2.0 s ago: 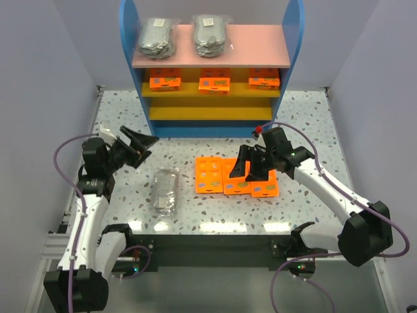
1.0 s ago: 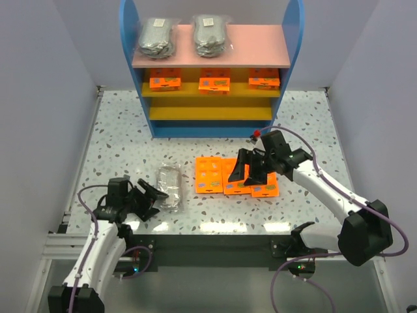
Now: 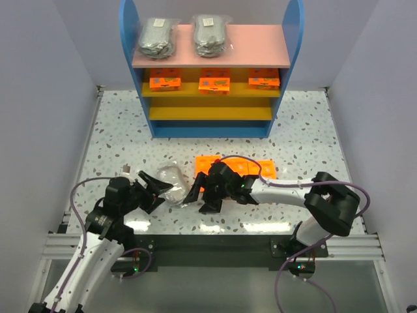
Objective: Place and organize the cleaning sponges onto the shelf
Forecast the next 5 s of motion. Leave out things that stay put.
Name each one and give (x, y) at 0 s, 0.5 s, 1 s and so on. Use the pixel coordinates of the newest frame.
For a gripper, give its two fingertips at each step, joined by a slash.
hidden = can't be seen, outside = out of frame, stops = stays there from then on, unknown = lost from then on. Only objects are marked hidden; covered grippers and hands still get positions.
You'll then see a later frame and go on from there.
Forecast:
silver sponge pack in clear plastic: (172, 184) (170, 185) (170, 185) (170, 184) (174, 181) (177, 166) (216, 101) (257, 38) (264, 32) (258, 38) (259, 39)
robot's left gripper: (164, 199)/(172, 185) (154, 209)/(162, 194) (151, 209)/(158, 194) (150, 212)/(157, 197) (147, 209)/(154, 193) (130, 187)/(139, 170) (134, 182)/(143, 165) (138, 182)/(148, 166) (143, 186)/(152, 169) (145, 186)/(155, 170) (155, 185)/(167, 170)
robot's right gripper: (184, 201)/(199, 210) (174, 204)/(187, 215) (169, 194)/(180, 207) (173, 198)/(179, 205) (183, 199)/(183, 199) (192, 186)/(192, 187) (241, 98)/(241, 98) (259, 55)/(259, 55) (263, 50)/(263, 50) (260, 41)/(263, 55) (271, 65)/(276, 81)

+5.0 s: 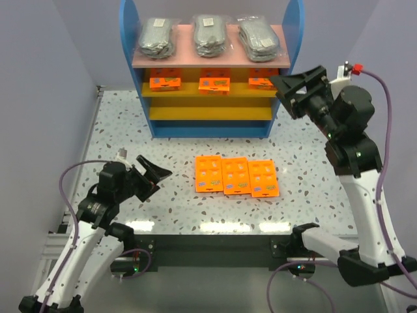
orange sponge box: (208, 174) (208, 174) (208, 174) (208, 172) (199, 164) (184, 152) (190, 134) (177, 117) (169, 109) stops
robot's left gripper: (159, 187)/(170, 172) (177, 197)/(187, 182) (193, 196)/(203, 182) (202, 185)/(204, 181) (196, 181)/(196, 181) (179, 166)/(179, 166) (184, 150)/(184, 150) (169, 126)/(169, 126) (162, 114)/(162, 114) (161, 117)/(161, 109) (156, 130)/(157, 117)
robot's right gripper: (271, 77)/(278, 92) (256, 163)/(267, 174) (254, 169)/(266, 179) (255, 172)/(266, 182) (255, 173)/(266, 182) (255, 174)/(265, 184) (254, 175)/(265, 184) (254, 175)/(265, 184) (253, 172)/(264, 181) (251, 172)/(263, 182) (245, 185)/(255, 197)

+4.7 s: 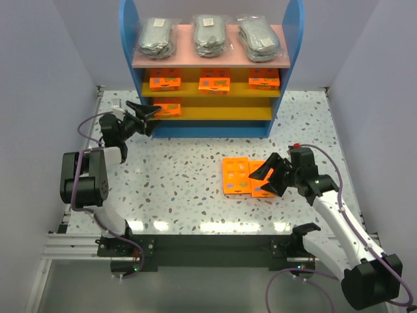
orange sponge box: (236, 176) (236, 176) (234, 174) (232, 170) (224, 157) (213, 134) (211, 115) (212, 109) stops
robot's left gripper: (160, 120)/(160, 107) (156, 140)/(158, 129) (158, 168)/(163, 155) (159, 171)/(164, 158) (161, 176)/(166, 164) (162, 179)/(167, 167) (163, 181)/(167, 168) stops
robot's right gripper: (250, 176)/(261, 186) (238, 191)/(247, 203) (236, 187)/(241, 198) (233, 179)/(233, 179) (231, 171)/(231, 171) (215, 142)/(215, 142) (217, 121)/(217, 121) (211, 108)/(211, 109) (212, 109)/(212, 111) (218, 116)/(221, 129) (248, 179)/(255, 194)

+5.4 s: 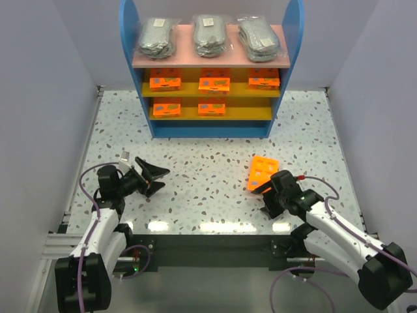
orange sponge box: (263, 175) (262, 172) (260, 167) (254, 153) (251, 128) (256, 112) (252, 109) (253, 106) stops
robot's left gripper: (164, 183)/(168, 170) (164, 185)/(169, 172) (164, 185)/(169, 172) (164, 185)/(169, 172) (164, 184)/(169, 172) (164, 184)/(169, 172) (165, 184)/(169, 171) (165, 183)/(168, 169) (164, 177)/(167, 163) (161, 163)/(167, 151) (149, 140)/(160, 132)
robot's right gripper: (253, 192)/(261, 208) (261, 182)/(266, 196) (266, 177)/(266, 177) (259, 163)/(259, 164) (257, 130)/(257, 130) (261, 118)/(261, 118) (257, 114)/(257, 114) (258, 107)/(258, 109) (261, 108)/(262, 124) (260, 151)/(274, 164) (266, 187)/(285, 197)

